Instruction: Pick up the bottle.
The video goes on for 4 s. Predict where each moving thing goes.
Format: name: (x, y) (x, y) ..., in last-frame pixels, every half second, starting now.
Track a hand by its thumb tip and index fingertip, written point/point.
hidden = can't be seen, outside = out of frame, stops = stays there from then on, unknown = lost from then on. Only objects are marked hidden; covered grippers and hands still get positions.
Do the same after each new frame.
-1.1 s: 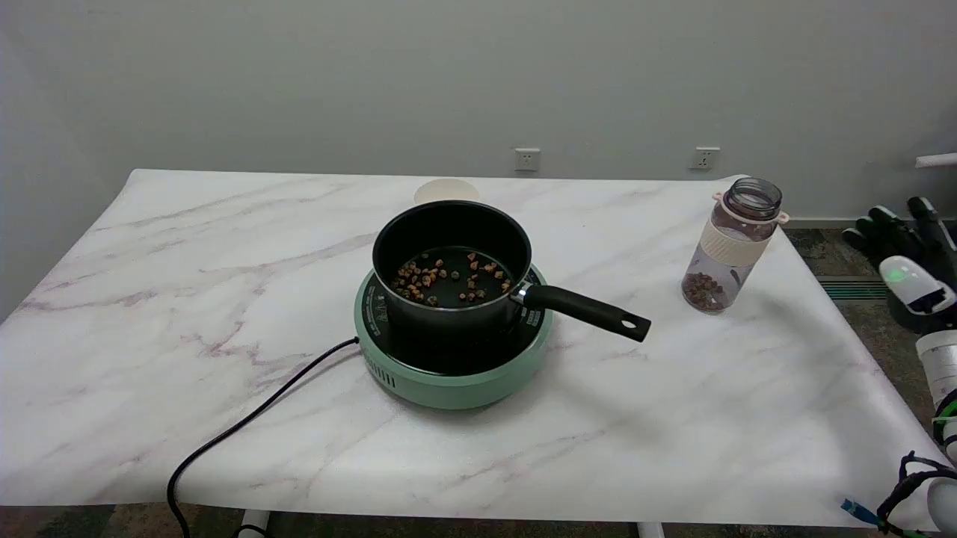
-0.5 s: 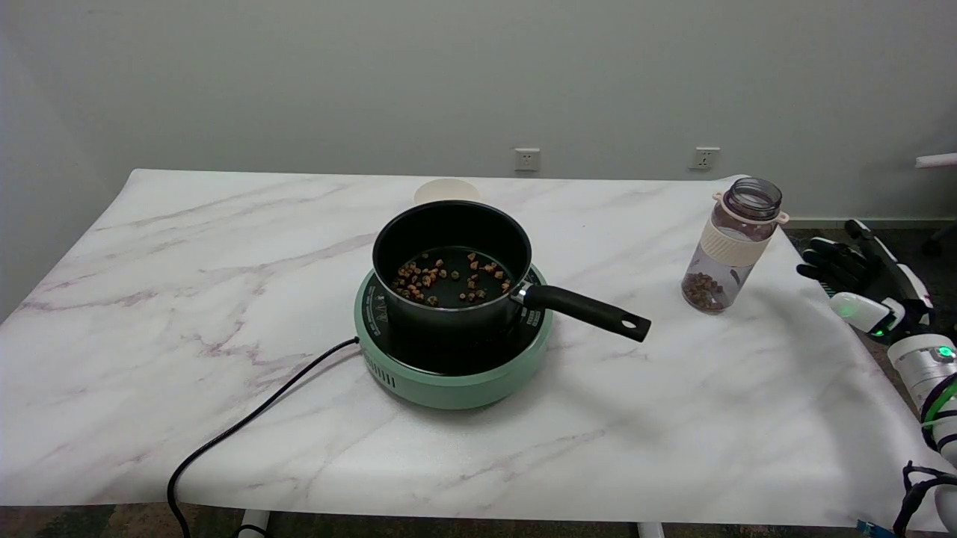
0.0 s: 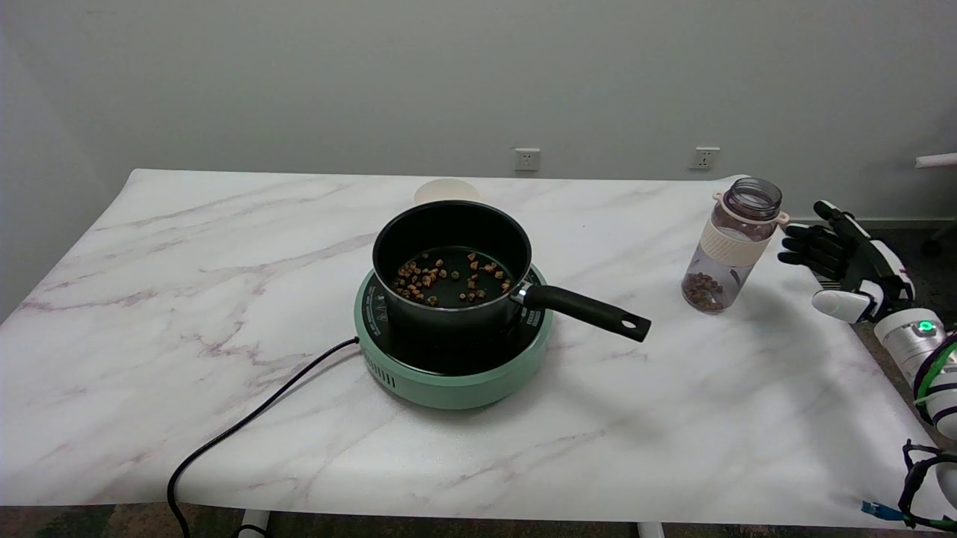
clear bottle with cream sleeve: (731, 247) (731, 247) (731, 247) (730, 246) (728, 245) (726, 244) (728, 236) (732, 226) (736, 216)
black and white robot hand: (813, 300)/(819, 206) (792, 293)/(798, 203) (771, 287)/(776, 200) (748, 281)/(755, 202) (724, 277)/(737, 210) (699, 273)/(718, 218) (693, 262)/(716, 211) (693, 249)/(717, 201) (692, 236)/(718, 190)

